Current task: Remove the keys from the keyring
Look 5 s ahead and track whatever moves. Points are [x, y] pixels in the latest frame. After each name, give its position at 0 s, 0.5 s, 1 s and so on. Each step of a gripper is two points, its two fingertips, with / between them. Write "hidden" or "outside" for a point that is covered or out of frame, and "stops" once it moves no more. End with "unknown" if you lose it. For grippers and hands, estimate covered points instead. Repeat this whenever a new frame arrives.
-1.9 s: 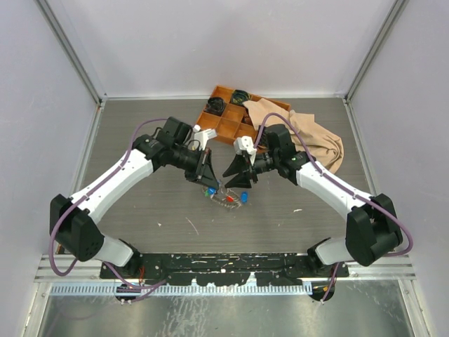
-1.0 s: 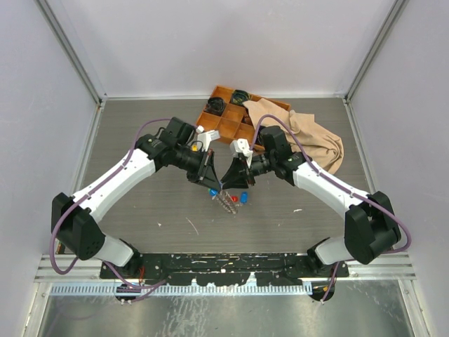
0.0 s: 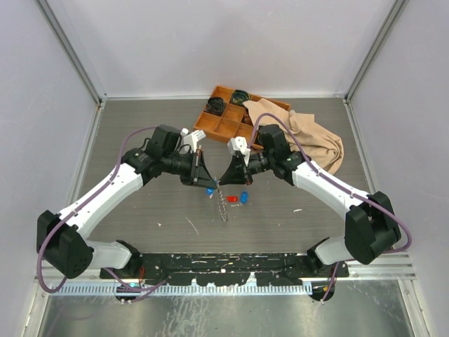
large metal keyring: [221, 201] [220, 195] [218, 189] [217, 188] [219, 186] [220, 185] [232, 177] [243, 171] [243, 170] [246, 171] [251, 187]
blue-tagged key: [210, 189] [210, 187] [210, 185] [211, 181] [212, 184] [206, 187] [195, 189] [172, 174] [147, 159] stops
robot's left gripper: [215, 186]/[216, 186] [214, 183]/[214, 183] [213, 181]/[214, 180] [213, 177]/[214, 177] [214, 182]/[215, 181] [210, 183]/[211, 183] [198, 188]/[199, 188] [169, 170]/[169, 169] [141, 160]/[150, 145] [183, 158]/[194, 156] [213, 173]/[222, 178]
robot's right gripper: [220, 182]/[220, 182] [219, 176]/[219, 176] [219, 174]/[219, 174] [219, 170]/[219, 170] [219, 169]/[219, 169] [219, 172]/[219, 172] [233, 155]/[233, 155] [244, 156]/[244, 156] [249, 153]/[249, 153] [251, 156]/[251, 156] [252, 170]/[252, 170]

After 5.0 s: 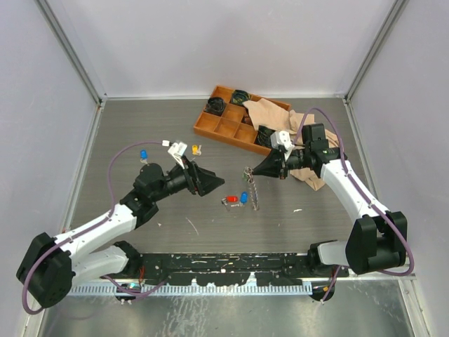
large metal keyring: [252, 189] [258, 197] [262, 206] [265, 214] [266, 215] [268, 211] [267, 208] [270, 204] [276, 197] stops
robot's left gripper: [215, 174]/[224, 179] [213, 179]/[222, 192] [215, 180]/[224, 197] [223, 186]/[229, 206] [223, 188]/[230, 208] [223, 189]/[229, 209] [222, 189]/[229, 209] [219, 188]/[227, 207] [212, 180]/[225, 197] [173, 147]/[191, 146] [150, 113]/[171, 117]
robot's right gripper: [252, 171]/[252, 171] [259, 184]/[259, 184] [263, 198]/[263, 198] [261, 206]/[261, 206] [262, 206]/[262, 206] [265, 200]/[265, 200] [266, 194]/[266, 193] [276, 185]/[276, 185] [288, 176]/[291, 169] [288, 133]/[310, 117] [301, 86]/[331, 78]

